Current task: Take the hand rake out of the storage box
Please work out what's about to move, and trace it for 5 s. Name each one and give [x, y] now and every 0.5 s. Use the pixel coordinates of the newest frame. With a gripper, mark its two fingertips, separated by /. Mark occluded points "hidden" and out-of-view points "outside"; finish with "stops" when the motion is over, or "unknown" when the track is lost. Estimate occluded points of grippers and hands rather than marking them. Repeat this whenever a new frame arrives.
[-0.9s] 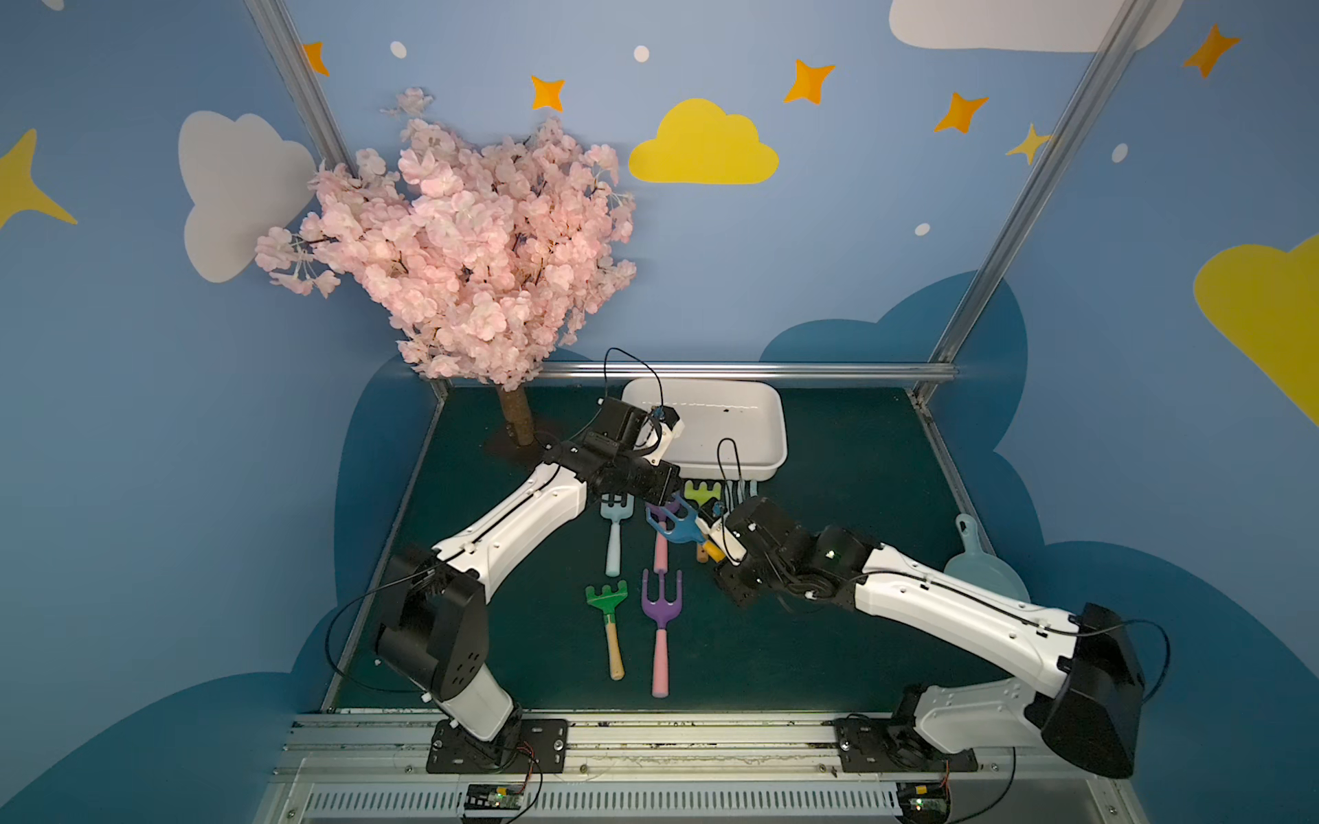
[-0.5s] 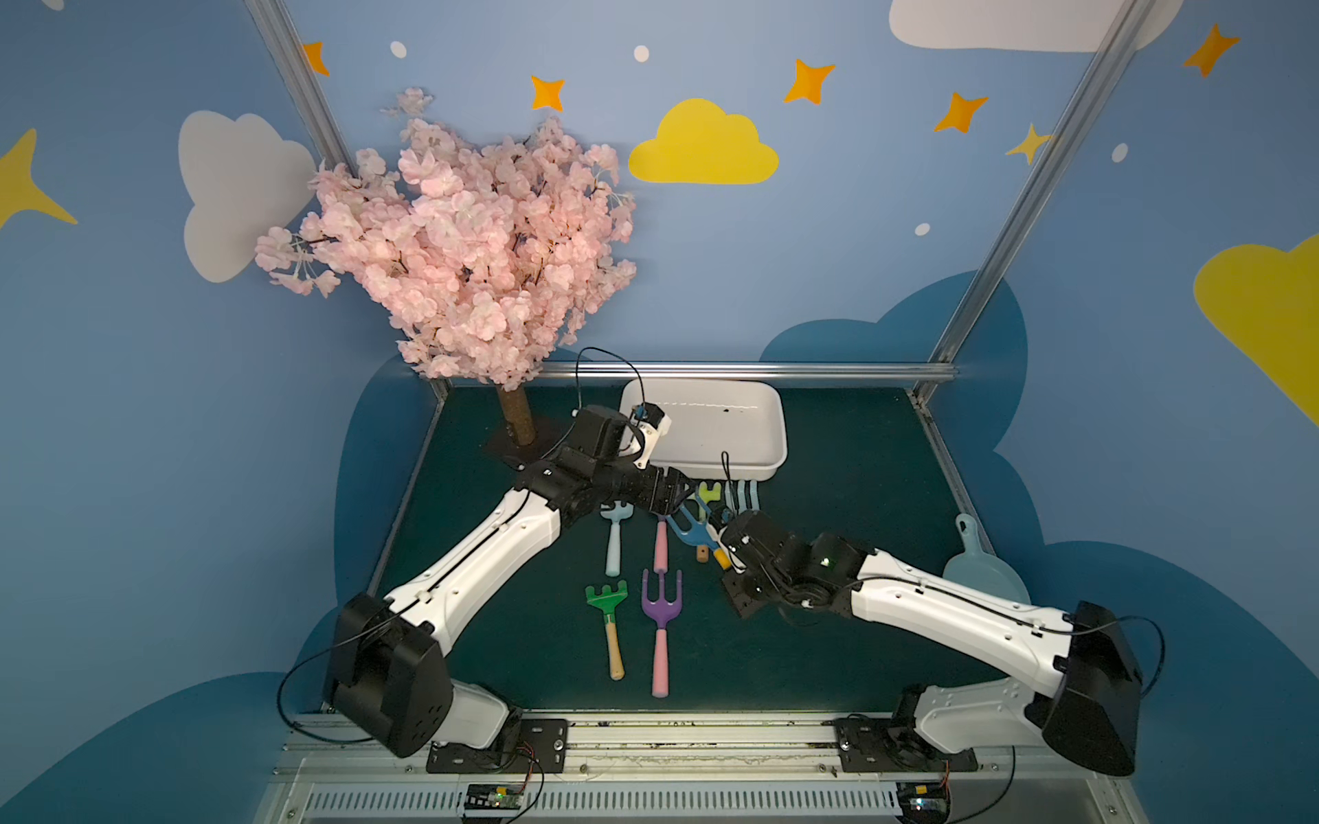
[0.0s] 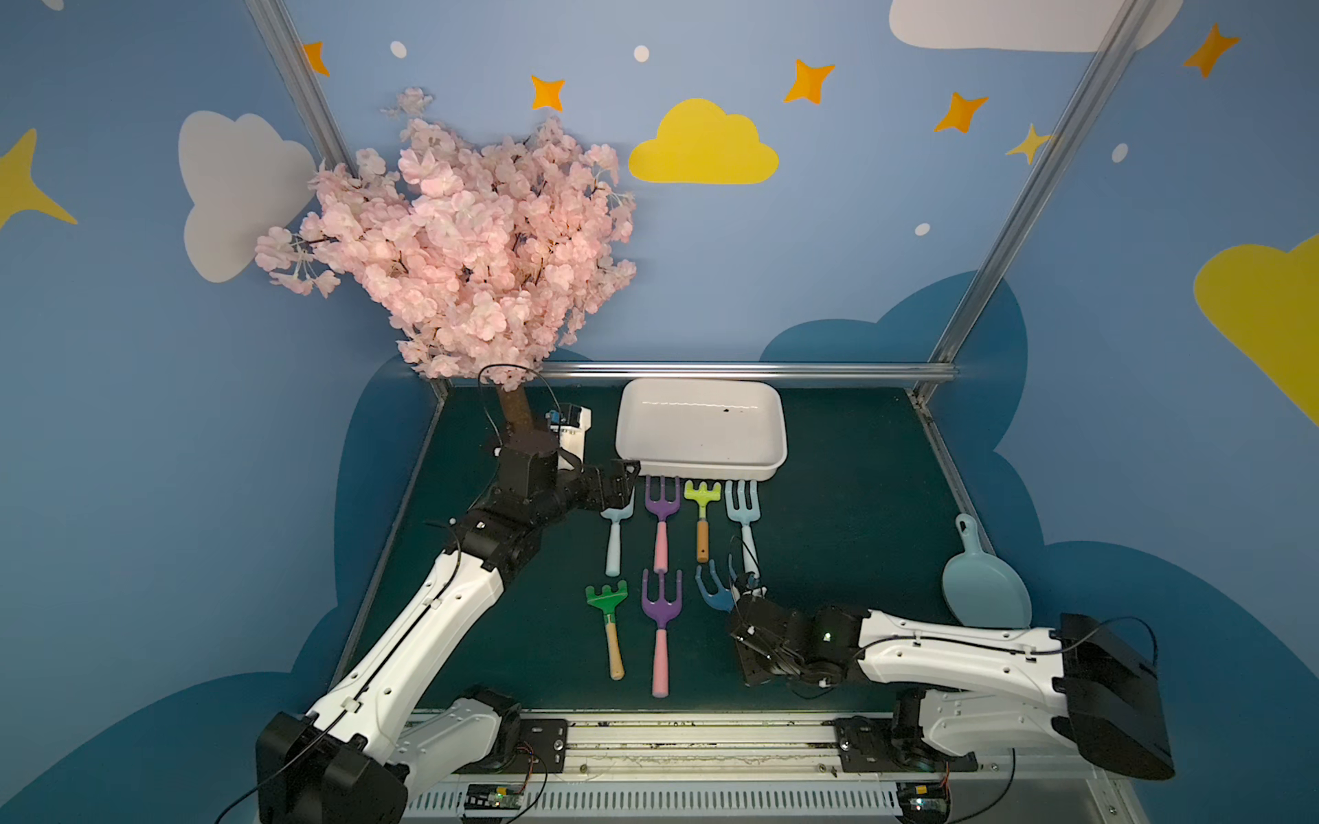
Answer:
left gripper: [633, 496]/[641, 466] [620, 494]/[627, 461] [612, 494]/[618, 461] [606, 492]/[612, 459] [602, 490]/[608, 457] [602, 490]/[608, 457] [584, 517]/[589, 484] [565, 569]/[567, 542] [558, 550]/[561, 523] [562, 545]/[564, 519] [564, 540]/[566, 514]
right gripper: [738, 645]/[752, 639] [715, 649]/[732, 645] [713, 651]/[729, 647] [709, 651]/[725, 647] [707, 651]/[723, 649] [705, 651]/[725, 649] [735, 613]/[755, 601] [839, 546]/[845, 521] [841, 554]/[845, 531] [837, 544]/[840, 520] [836, 534]/[838, 510]

